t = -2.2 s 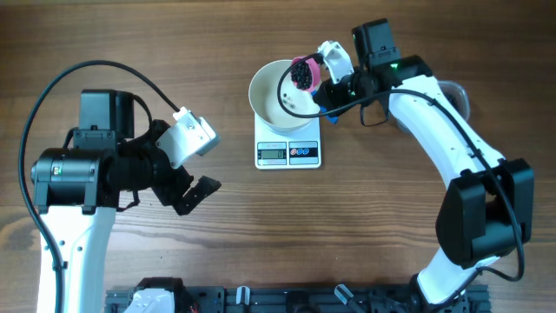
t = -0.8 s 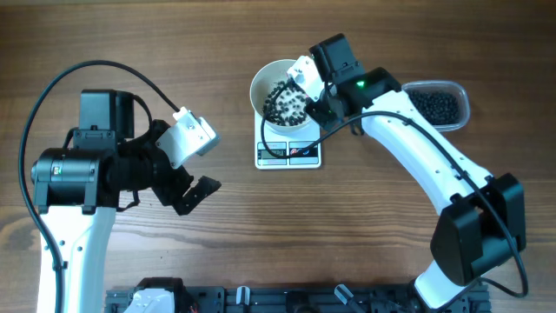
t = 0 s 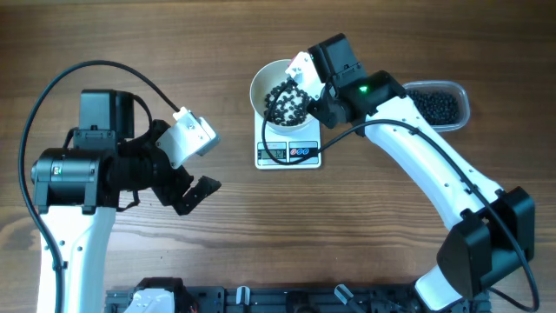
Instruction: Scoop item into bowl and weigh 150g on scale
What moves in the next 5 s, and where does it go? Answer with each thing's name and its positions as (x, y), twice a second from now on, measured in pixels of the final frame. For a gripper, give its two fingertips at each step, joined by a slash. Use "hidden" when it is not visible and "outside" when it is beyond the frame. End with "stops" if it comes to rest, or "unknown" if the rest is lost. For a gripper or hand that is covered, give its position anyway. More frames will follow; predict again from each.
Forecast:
pink scoop with blue handle: (311, 84) (420, 83) (432, 106) (431, 112) (430, 117) stops
robot's right gripper: (323, 95)/(324, 94) (427, 93)/(428, 93) (436, 123)/(437, 123) (431, 124)/(434, 124) (427, 126)/(435, 125) (424, 91)/(465, 110) (488, 143)/(503, 195) (446, 158)/(454, 203) (425, 158)/(426, 200) (428, 144)/(426, 181) (429, 138)/(424, 170)

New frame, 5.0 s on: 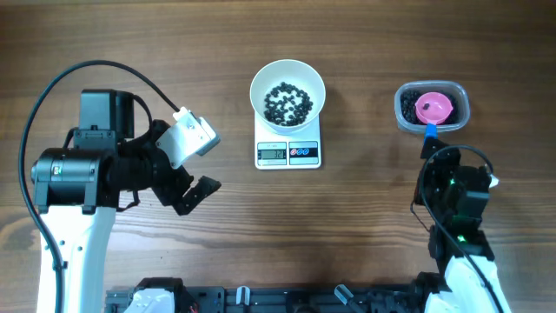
pink scoop with blue handle: (433, 118) (433, 118) (433, 118) (434, 118) (439, 111) (441, 86) (443, 62) (446, 55) (449, 74) (452, 93) (453, 106)
robot's right gripper: (429, 138)/(424, 170) (426, 133)/(420, 154) (429, 134)/(424, 154) (430, 137)/(429, 138) (437, 133)/(437, 134) (446, 106)/(446, 107) (439, 90)/(439, 91) (456, 76)/(457, 77) (451, 111)/(452, 112) (460, 118)/(462, 118) (457, 119)/(458, 119)

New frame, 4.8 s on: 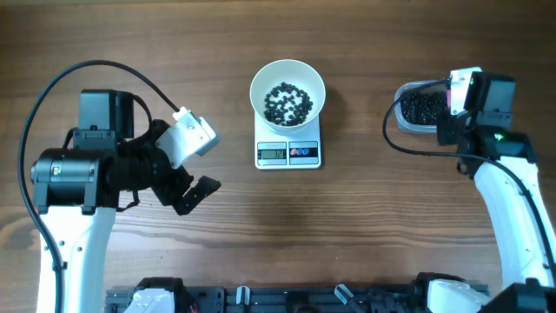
pink scoop with blue handle: (454, 104) (450, 108) (446, 112) (442, 116) (445, 115) (447, 114) (431, 105) (388, 84) (336, 73) (312, 76) (311, 82)
robot's right gripper: (459, 115)/(461, 115) (437, 124)/(438, 123) (437, 126)/(439, 126) (442, 131)/(444, 131) (430, 135)/(431, 136) (448, 131)/(449, 132) (446, 128)/(447, 129) (415, 111)/(415, 111) (335, 96)/(335, 96) (324, 100)/(324, 100) (326, 105)/(327, 105)

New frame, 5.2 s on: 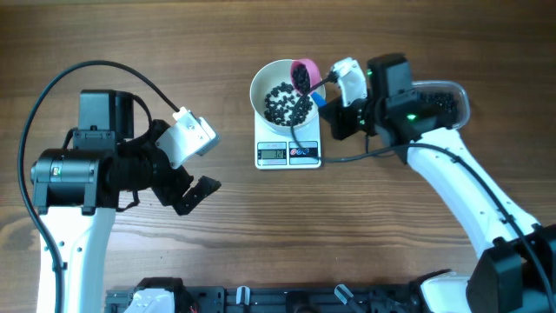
pink scoop with blue handle: (310, 84) (307, 83) (304, 83) (402, 77) (441, 95) (431, 107) (429, 109) (426, 108) (429, 106) (434, 109) (432, 114)
robot's right gripper: (322, 111)/(323, 110) (325, 111)/(326, 110) (327, 100)/(328, 99) (435, 89)/(436, 88) (446, 135)/(447, 134) (450, 138)/(452, 138) (458, 131)/(460, 131) (443, 134)/(444, 133) (432, 132)/(433, 132) (427, 133)/(429, 133) (434, 140)/(435, 140)

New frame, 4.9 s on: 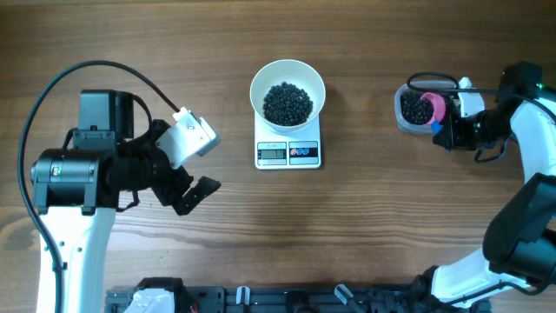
pink scoop with blue handle: (434, 116) (427, 109) (446, 109) (450, 113) (410, 97) (330, 87) (300, 93) (303, 85) (301, 83) (307, 83) (352, 78)
robot's right gripper: (435, 141)/(436, 141) (422, 136)/(423, 136) (446, 136)/(447, 136) (445, 140)/(445, 141) (407, 127)/(407, 127) (333, 117)/(334, 117) (310, 121)/(310, 121) (316, 114)/(317, 113) (316, 115)/(317, 114) (324, 110)/(325, 110) (354, 109)/(355, 108)

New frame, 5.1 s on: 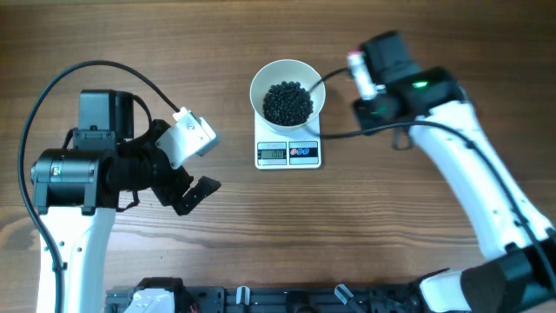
pink scoop with blue handle: (362, 77) (459, 92) (437, 110) (435, 108) (432, 107) (426, 107) (425, 108) (437, 113) (443, 109) (401, 101) (331, 91)
robot's right gripper: (381, 113)/(382, 113) (459, 133)/(461, 133) (441, 141)/(443, 141) (447, 141)/(449, 140) (445, 136)/(446, 136) (427, 135)/(428, 135) (424, 134)/(425, 133) (435, 143)/(436, 144) (441, 138)/(441, 139) (416, 122)/(417, 122) (337, 123)/(338, 123)

